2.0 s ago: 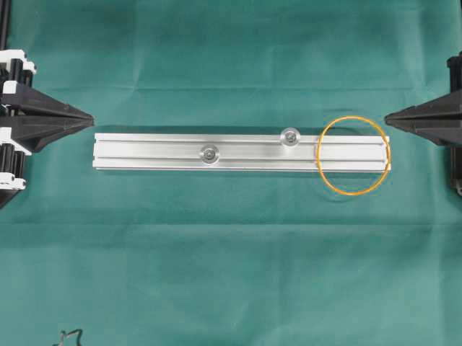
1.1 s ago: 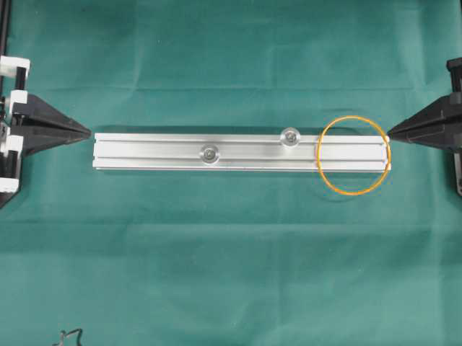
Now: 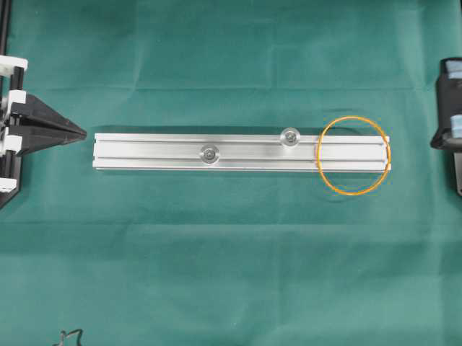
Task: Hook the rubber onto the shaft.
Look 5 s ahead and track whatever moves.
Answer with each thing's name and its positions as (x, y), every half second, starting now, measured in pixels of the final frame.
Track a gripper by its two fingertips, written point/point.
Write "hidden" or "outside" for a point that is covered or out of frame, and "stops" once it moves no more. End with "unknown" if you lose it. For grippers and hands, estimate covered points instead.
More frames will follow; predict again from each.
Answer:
robot's right gripper: (438, 147)/(438, 145) (443, 145)/(443, 144) (442, 162)/(445, 122) (441, 166)/(446, 113) (422, 167)/(426, 114) (388, 168)/(392, 115) (386, 168)/(390, 116) (375, 176)/(380, 124) (362, 203)/(363, 153) (355, 219)/(354, 172) (352, 222)/(351, 177)

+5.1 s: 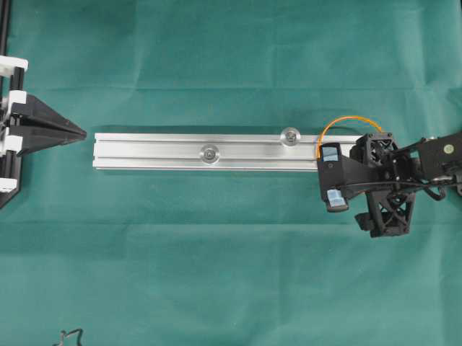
orange rubber ring: (353, 155) (352, 155) (350, 156) (350, 156) (352, 157) (355, 140) (348, 138) (321, 133) (295, 133) (295, 136) (295, 139)
robot's right gripper: (353, 222)/(352, 178) (351, 222)/(350, 179) (350, 200)/(350, 197) (350, 200)/(350, 197) (358, 194)/(358, 191) (366, 174)/(366, 171) (363, 172)/(363, 168) (325, 165)/(325, 162) (302, 166)/(302, 162) (301, 167)/(301, 163) (301, 171)/(301, 167)

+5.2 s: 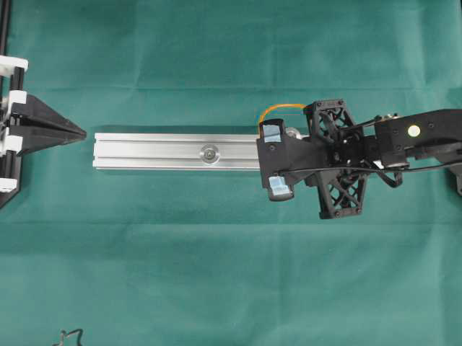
orange rubber ring: (295, 141) (294, 142) (294, 148) (292, 156) (289, 164) (290, 168) (293, 170) (295, 173) (293, 175) (287, 178) (282, 177)
robot's right gripper: (302, 171)/(302, 168) (302, 172)/(302, 168) (302, 178)/(302, 174) (303, 187)/(303, 183) (299, 197)/(299, 193) (300, 212)/(300, 208) (302, 219)/(301, 216) (302, 220)/(302, 216) (298, 229)/(299, 225) (280, 234)/(282, 231) (275, 235)/(277, 233)

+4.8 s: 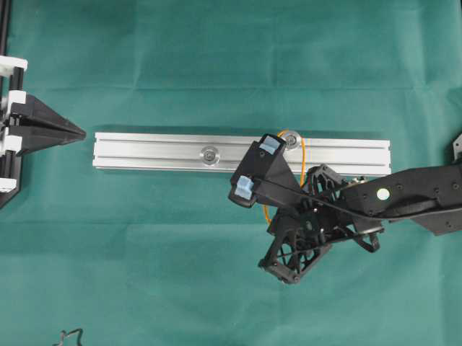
orange rubber ring: (284, 180) (280, 173) (276, 167) (269, 161) (261, 155) (254, 150) (248, 149) stops
robot's right gripper: (276, 235)/(278, 233) (276, 231)/(279, 229) (261, 212)/(263, 209) (240, 200)/(242, 198) (226, 187)/(229, 185) (213, 178)/(216, 176) (200, 173)/(203, 171) (191, 172)/(194, 170) (192, 172)/(194, 171) (188, 171)/(191, 169) (189, 169)/(191, 168)

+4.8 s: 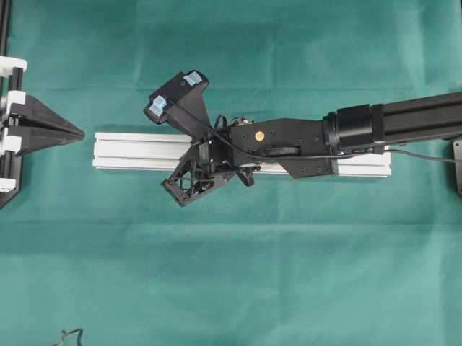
robot's right gripper: (189, 170)/(191, 169) (189, 169)/(191, 168) (195, 175)/(197, 174) (208, 179)/(211, 177) (225, 180)/(227, 178) (239, 179)/(242, 177) (236, 178)/(239, 176) (220, 191)/(253, 162) (220, 191)/(253, 162) (225, 180)/(261, 150) (241, 164)/(278, 132)

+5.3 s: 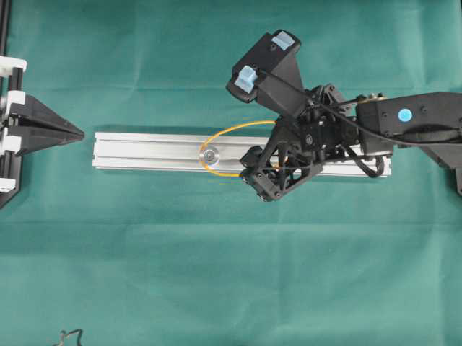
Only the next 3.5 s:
robot's right gripper: (241, 164)/(278, 131) (246, 169)/(274, 127) (254, 174)/(266, 122) (257, 174)/(266, 122) (269, 169)/(277, 115) (308, 164)/(316, 110) (317, 166)/(322, 113) (317, 164)/(322, 111)

